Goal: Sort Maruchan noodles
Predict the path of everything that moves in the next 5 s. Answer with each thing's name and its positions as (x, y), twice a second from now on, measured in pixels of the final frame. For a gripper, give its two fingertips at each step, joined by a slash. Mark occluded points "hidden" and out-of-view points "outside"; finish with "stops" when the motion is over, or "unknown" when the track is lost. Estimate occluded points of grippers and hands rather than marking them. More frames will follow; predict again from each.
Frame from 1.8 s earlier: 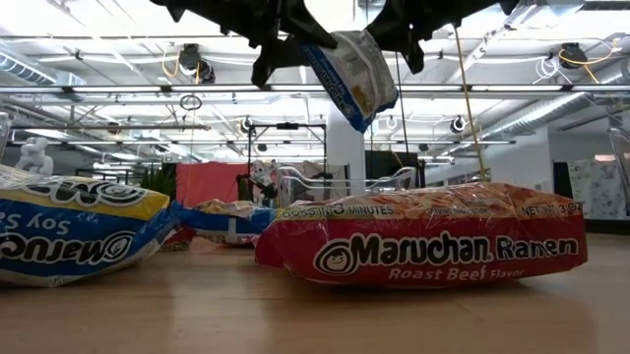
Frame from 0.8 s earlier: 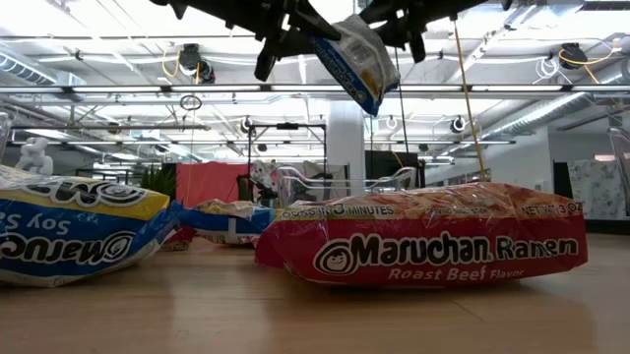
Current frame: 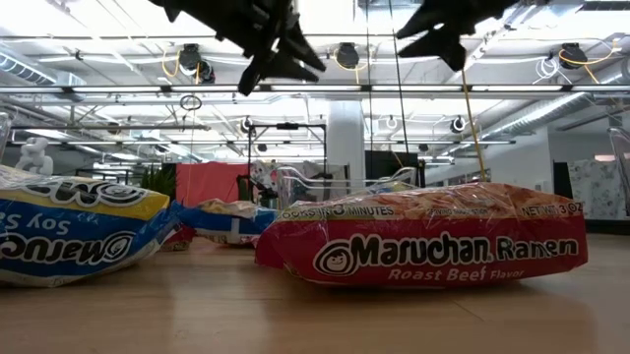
blue and yellow soy sauce ramen packet: (392, 214) (392, 214) (392, 214) (392, 214) (392, 214) (392, 214) (392, 214) (389, 213) (388, 205) (380, 170) (384, 154)
robot's left gripper: (319, 81)/(325, 71) (296, 105)/(304, 93) (272, 98)/(283, 83) (259, 87)/(271, 71) (258, 86)/(270, 70) (260, 88)/(271, 72) (261, 89)/(272, 73) (260, 89)/(272, 72) (259, 93)/(271, 78) (281, 75)/(292, 58) (306, 65)/(317, 43)
robot's right gripper: (400, 38)/(403, 55) (407, 63)/(413, 89) (396, 130)/(412, 166) (390, 177)/(408, 212) (384, 158)/(399, 191) (408, 198)/(427, 232) (395, 198)/(413, 235) (385, 194)/(396, 221) (385, 184)/(386, 187) (378, 119)/(378, 119) (382, 101)/(382, 101)

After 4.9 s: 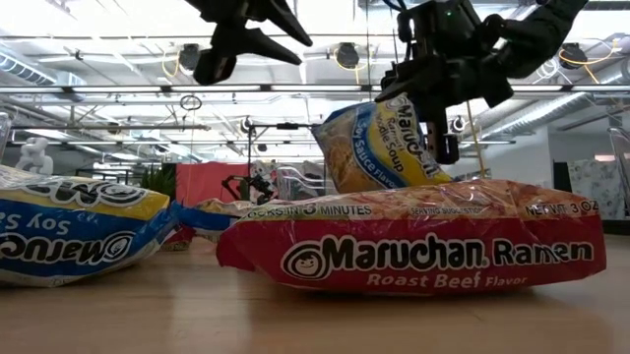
blue and yellow soy sauce ramen packet: (382, 152) (384, 156) (383, 158) (384, 159) (390, 153) (398, 116) (355, 43) (307, 72) (308, 138) (303, 178) (303, 178)
robot's left gripper: (303, 64)/(312, 46) (310, 82)/(332, 34) (345, 128)/(347, 93) (359, 157)/(359, 120) (365, 139)/(365, 124) (368, 95)/(369, 80) (331, 23)/(334, 8) (313, 36)/(318, 29) (310, 11)/(314, 5) (265, 79)/(272, 73) (269, 127)/(306, 101)
robot's right gripper: (379, 99)/(379, 99) (385, 102)/(385, 102) (389, 108)/(389, 108) (394, 108)/(394, 108) (387, 110)/(387, 110) (382, 68)/(387, 85) (402, 31)/(405, 49) (426, 22)/(428, 39) (432, 9)/(433, 28) (423, 35)/(426, 52) (412, 65)/(419, 81)

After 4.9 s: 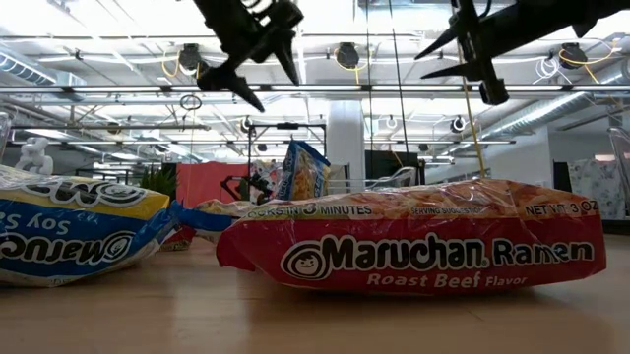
blue and yellow soy sauce ramen packet: (303, 178) (303, 178) (305, 178) (314, 172) (322, 156) (330, 131) (339, 107) (347, 112) (354, 124) (361, 143) (366, 166)
robot's left gripper: (265, 114)/(299, 88) (286, 167)/(323, 148) (299, 169)/(315, 162) (318, 148)/(318, 148) (320, 112)/(320, 112) (340, 85)/(340, 85) (338, 70)/(338, 70) (335, 71)/(335, 71) (351, 86)/(351, 86) (368, 117)/(368, 117) (365, 131)/(365, 131)
robot's right gripper: (415, 60)/(421, 76) (410, 67)/(417, 83) (407, 52)/(412, 69) (409, 45)/(413, 63) (416, 16)/(417, 36) outside/(430, 17) (425, 36)/(427, 55) (417, 32)/(420, 49) (418, 14)/(419, 32) (437, 4)/(437, 23) (451, 14)/(451, 32)

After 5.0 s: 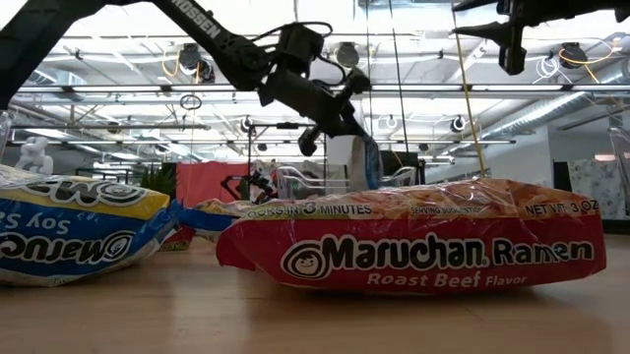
blue and yellow soy sauce ramen packet: (366, 166) (369, 175) (376, 178) (387, 188) (391, 191) stops
robot's left gripper: (365, 131)/(365, 131) (368, 142)/(368, 141) (374, 141)/(374, 141) (388, 156)/(392, 150) (392, 148)/(401, 134) (385, 126)/(397, 112) (322, 83)/(333, 68) (282, 41)/(290, 16) (231, 18)/outside (225, 41)/(231, 17) (226, 46)/(234, 22)
robot's right gripper: (451, 14)/(451, 32) (450, 16)/(451, 34) (448, 24)/(450, 40) (448, 24)/(450, 41) (448, 23)/(450, 40) outside/(447, 17) outside/(447, 9) (398, 13)/(403, 31) (391, 107)/(408, 121) (393, 169)/(422, 187) (404, 183)/(416, 195)

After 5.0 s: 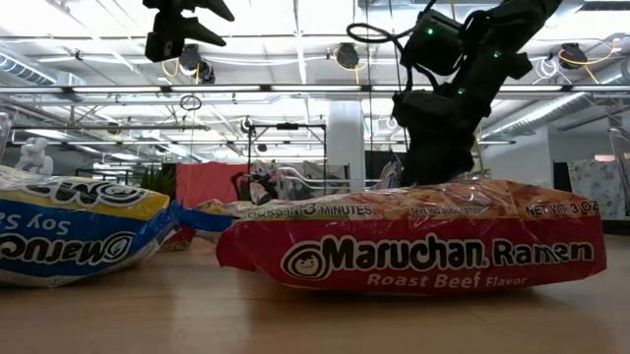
orange-red ramen packet with white label: hidden hidden hidden hidden hidden hidden (357, 200) (355, 180) (359, 168) (364, 162) (366, 158)
robot's left gripper: (226, 46)/(234, 22) (229, 52)/(237, 31) (224, 58)/(233, 38) (222, 60)/(231, 40) (221, 59)/(231, 39) (221, 59)/(232, 39) (223, 62)/(234, 43) (274, 74)/(297, 28) (302, 132)/(330, 102) (333, 173)/(348, 146) (348, 179)/(364, 160)
robot's right gripper: (404, 183)/(416, 195) (396, 196)/(404, 201) (387, 223)/(396, 226) (377, 231)/(385, 233) (377, 231)/(382, 232) (378, 226)/(378, 226) (365, 159)/(365, 159) (360, 118)/(360, 118) (363, 109)/(363, 110) (368, 108)/(368, 108) (371, 106)/(371, 106)

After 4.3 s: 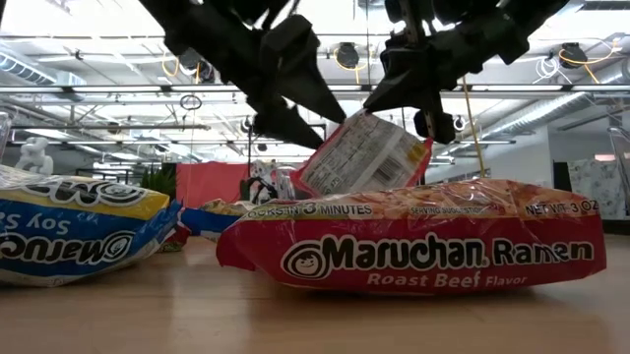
orange-red ramen packet with white label: (363, 164) (365, 159) (367, 155) (378, 130) (399, 81) stops
robot's left gripper: (326, 149)/(343, 120) (345, 183)/(365, 156) (352, 174)/(361, 164) (375, 131)/(383, 116) (391, 83)/(398, 65) (392, 80)/(399, 63) (392, 81)/(398, 64) (391, 83)/(398, 66) (391, 83)/(398, 67) (391, 83)/(398, 66) (389, 89)/(403, 52)
robot's right gripper: (367, 106)/(367, 106) (369, 104)/(369, 104) (371, 106)/(371, 106) (387, 52)/(389, 70) outside/(425, 32) (422, 28)/(408, 68) (416, 46)/(398, 85) (402, 49)/(392, 74) (401, 55)/(396, 69) stops

